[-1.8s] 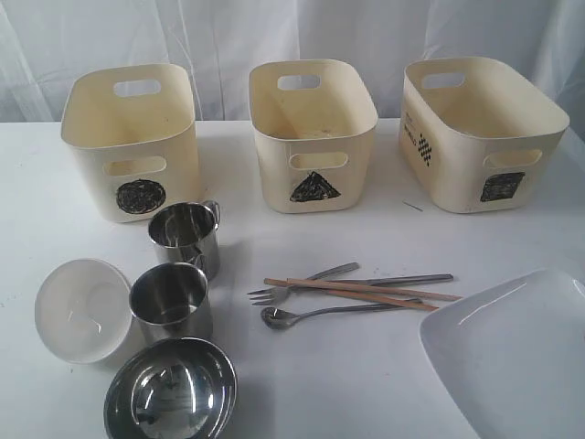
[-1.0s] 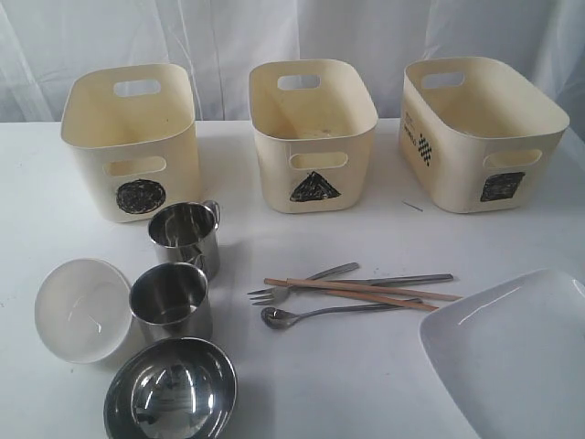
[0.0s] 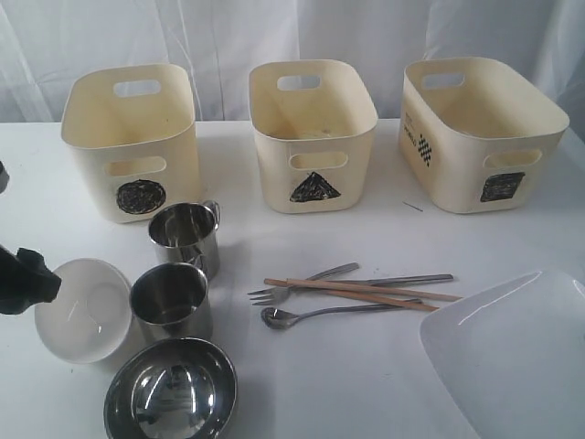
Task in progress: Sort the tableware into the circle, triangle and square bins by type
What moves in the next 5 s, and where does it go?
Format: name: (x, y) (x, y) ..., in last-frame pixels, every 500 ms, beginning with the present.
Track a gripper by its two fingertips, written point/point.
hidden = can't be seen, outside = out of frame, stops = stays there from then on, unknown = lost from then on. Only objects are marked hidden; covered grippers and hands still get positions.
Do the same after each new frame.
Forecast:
white bowl: (85, 311) (85, 311) (86, 310) (85, 278) (69, 129) (105, 94) (128, 138) (147, 156) (144, 161) (139, 166) (139, 166)
robot's left gripper: (17, 213)/(79, 221) (52, 236)/(109, 241) (81, 248)/(107, 251) (71, 240)/(81, 241) (9, 56)/(20, 57) (76, 8)/(85, 9) (89, 24)/(116, 26) outside/(67, 0) (101, 145)/(148, 151) (148, 159)/(203, 157) (165, 171)/(216, 167)

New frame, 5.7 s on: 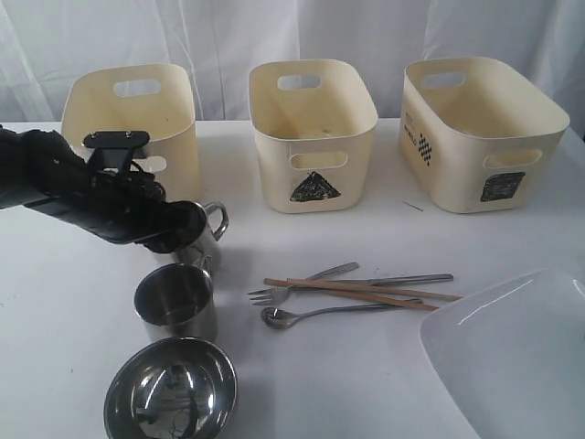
steel mug: (186, 240) (187, 169) (142, 54) (130, 95) (129, 122) (130, 145) (131, 155) stops
steel mug: (176, 305) (176, 305) (176, 305) (176, 305) (176, 305) (176, 305) (176, 305) (176, 305) (176, 305) (184, 235) (133, 58)
robot's left gripper: (188, 176)/(200, 175) (173, 91)/(186, 90) outside outside (128, 56)/(139, 57) (92, 3)/(118, 5) (70, 71)/(102, 76) (130, 179)/(178, 188) (164, 233)/(208, 243) (193, 178)/(203, 180) outside

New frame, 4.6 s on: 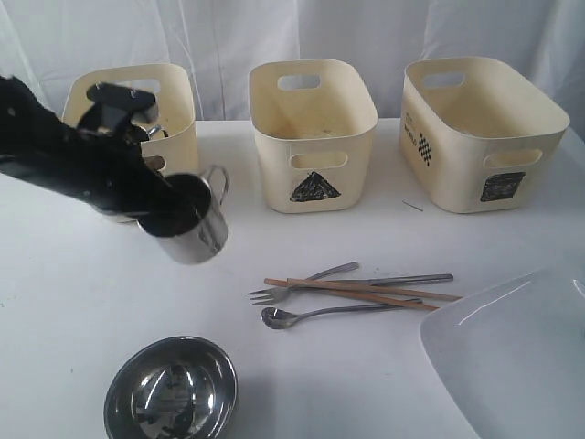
white bowl: hidden hidden (135, 166) (133, 163) (129, 158) (144, 153) (144, 153) (144, 153) (144, 153) (146, 152) (150, 152)
steel mug: (131, 155) (134, 153) (144, 146) (130, 140) (119, 133) (119, 131) (119, 131) (119, 131) (119, 131) hidden hidden
steel mug: (186, 218) (133, 65) (132, 98) (135, 131) (131, 140) (140, 139) stops
steel bowl: (171, 393) (171, 393) (171, 393) (171, 393) (171, 393) (171, 393) (171, 393) (172, 346) (117, 84) (113, 84) (114, 96)
robot's left gripper: (189, 146)/(200, 148) outside (124, 18)/(134, 20) (114, 28)/(152, 33) (113, 27)/(155, 33) (133, 253)/(186, 273) (148, 290)/(199, 312) (180, 315)/(191, 319) outside (102, 11)/(113, 12) (95, 20)/(136, 22)

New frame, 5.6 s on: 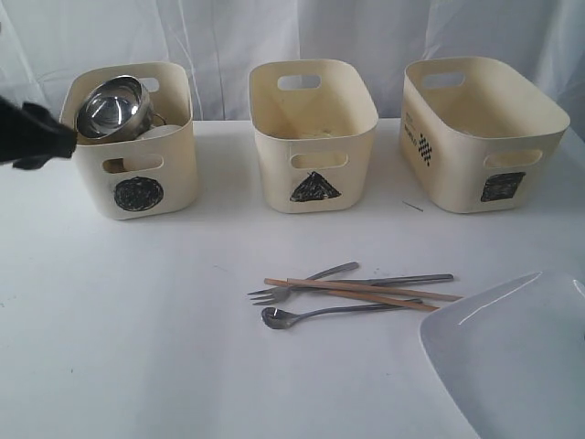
robot's left gripper: (10, 61)/(64, 63) outside outside outside outside outside outside stops
robot's right gripper: outside outside outside outside outside outside outside outside outside outside (557, 183)/(567, 178)

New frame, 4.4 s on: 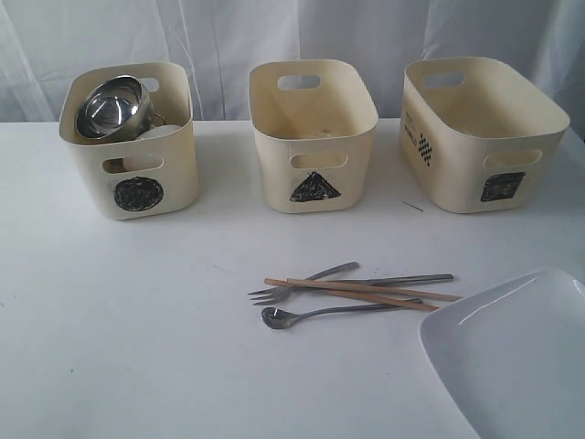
wooden chopstick: (374, 289) (374, 289) (374, 289) (374, 289) (374, 289) (374, 289) (375, 289) (376, 288) (366, 279) (339, 260) (298, 149)
steel fork: (303, 284) (303, 284) (303, 284) (303, 284) (303, 284) (303, 284) (302, 284) (293, 287) (280, 289) stops
steel spoon: (338, 311) (338, 311) (338, 311) (338, 311) (338, 311) (338, 311) (339, 313) (341, 319) (343, 325) stops
robot's right gripper: outside outside (348, 226)/(369, 187) (329, 274)/(337, 225) (343, 305)/(336, 254) (328, 298)/(322, 250) (331, 310)/(325, 263) (323, 290)/(322, 283) (309, 277)/(310, 270) (287, 259)/(288, 252) (241, 128)/(246, 122)

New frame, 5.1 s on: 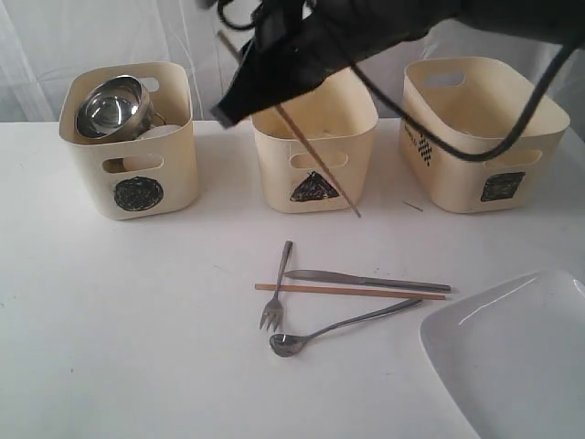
wooden chopstick: (290, 124) (328, 37) (333, 37) (324, 74) (320, 117) (326, 141) (324, 148) (317, 148) stops
robot's right gripper: (248, 84)/(254, 78) outside outside (316, 6)/(323, 5) (307, 20)/(331, 16) (343, 76)/(367, 66) (343, 108)/(367, 94) (351, 250)/(356, 214) (362, 334)/(359, 293) (350, 354)/(339, 315) (345, 355)/(333, 318)

